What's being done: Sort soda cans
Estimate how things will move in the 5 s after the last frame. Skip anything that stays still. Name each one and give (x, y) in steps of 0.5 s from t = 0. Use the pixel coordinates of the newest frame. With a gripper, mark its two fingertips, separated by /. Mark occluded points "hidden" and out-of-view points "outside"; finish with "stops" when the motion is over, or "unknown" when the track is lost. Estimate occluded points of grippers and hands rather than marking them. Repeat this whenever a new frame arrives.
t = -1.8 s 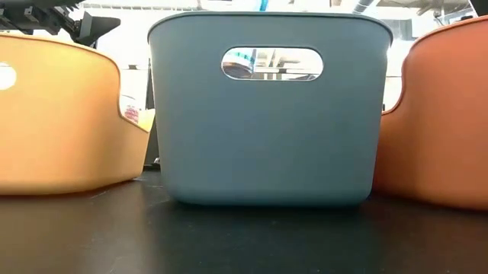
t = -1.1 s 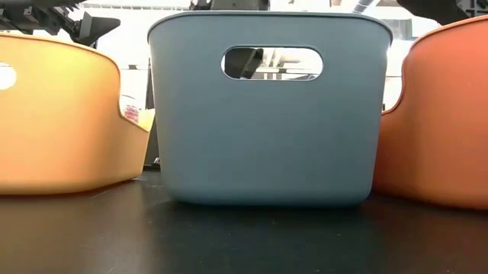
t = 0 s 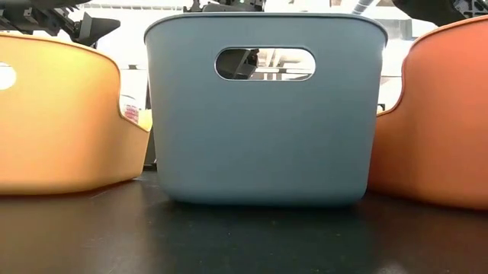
left gripper: (120, 23)/(95, 0) (120, 25)/(98, 0) (120, 26)/(98, 0) (128, 21)/(104, 0) (137, 16)/(112, 0) (141, 22)/(119, 0) (140, 28)/(120, 1) stops
right gripper: (200, 119)/(228, 120) (198, 103)/(236, 105) (227, 48)/(259, 48) (271, 47)/(304, 47) (319, 60)/(354, 60) (341, 88)/(374, 88) (343, 117)/(375, 117) (346, 132)/(374, 132) (349, 123)/(373, 123) (348, 105)/(373, 105) (347, 88)/(372, 88)

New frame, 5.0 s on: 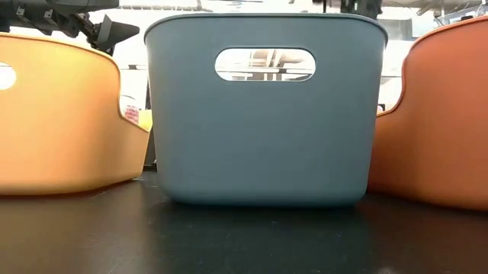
left gripper: (140, 30)/(120, 4) (140, 31)/(121, 5) (140, 31)/(121, 5) (141, 32)/(122, 6) (141, 35)/(122, 9) (146, 38)/(132, 14) (171, 49)/(163, 28) (202, 81)/(190, 72) (224, 110)/(206, 107) (223, 123)/(198, 121) (216, 127)/(190, 125)
right gripper: (347, 88)/(372, 88) (368, 37)/(400, 37) (396, 98)/(427, 98) (396, 137)/(427, 137) (389, 127)/(428, 127) (363, 76)/(398, 76) (297, 30)/(328, 32) outside outside outside outside

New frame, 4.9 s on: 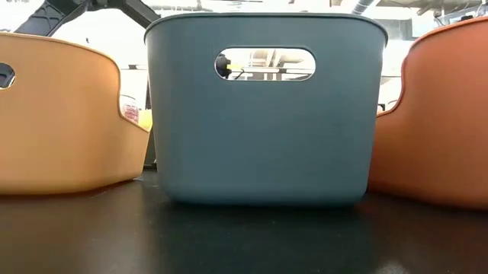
pink-red soda can: hidden hidden hidden hidden (204, 58) (138, 5) (79, 45) (96, 103) hidden hidden hidden
left gripper: (217, 126)/(191, 125) (211, 129)/(186, 127) (209, 129)/(184, 128) (214, 116)/(188, 114) (217, 49)/(187, 49) (156, 0)/(119, 0) (101, 40)/(79, 45) (116, 99)/(79, 105) (121, 99)/(84, 103) (126, 89)/(88, 91) (131, 79)/(93, 79)

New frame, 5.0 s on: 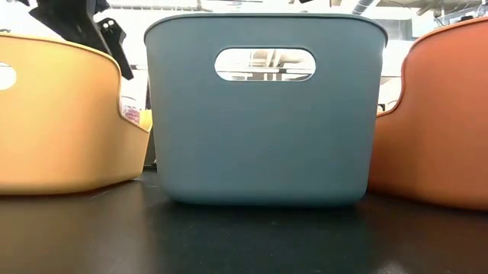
left gripper: (131, 79)/(93, 79) (146, 32)/(113, 27) outside outside outside outside outside outside outside outside outside
right gripper: (300, 2)/(323, 0) (303, 4)/(325, 0) (349, 18)/(362, 14) outside outside outside outside outside outside outside outside

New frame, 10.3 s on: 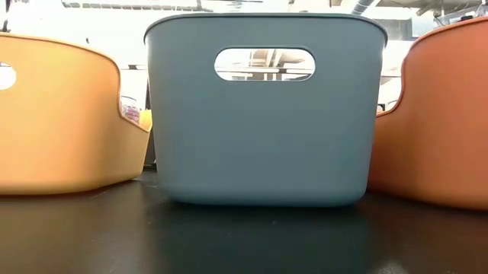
silver soda can: hidden hidden (227, 75) hidden hidden hidden (226, 113) stops
right gripper: outside outside (213, 82)/(246, 80) (216, 114)/(249, 112) (211, 119)/(246, 117) (205, 113)/(251, 112) (203, 91)/(255, 93) outside outside outside outside

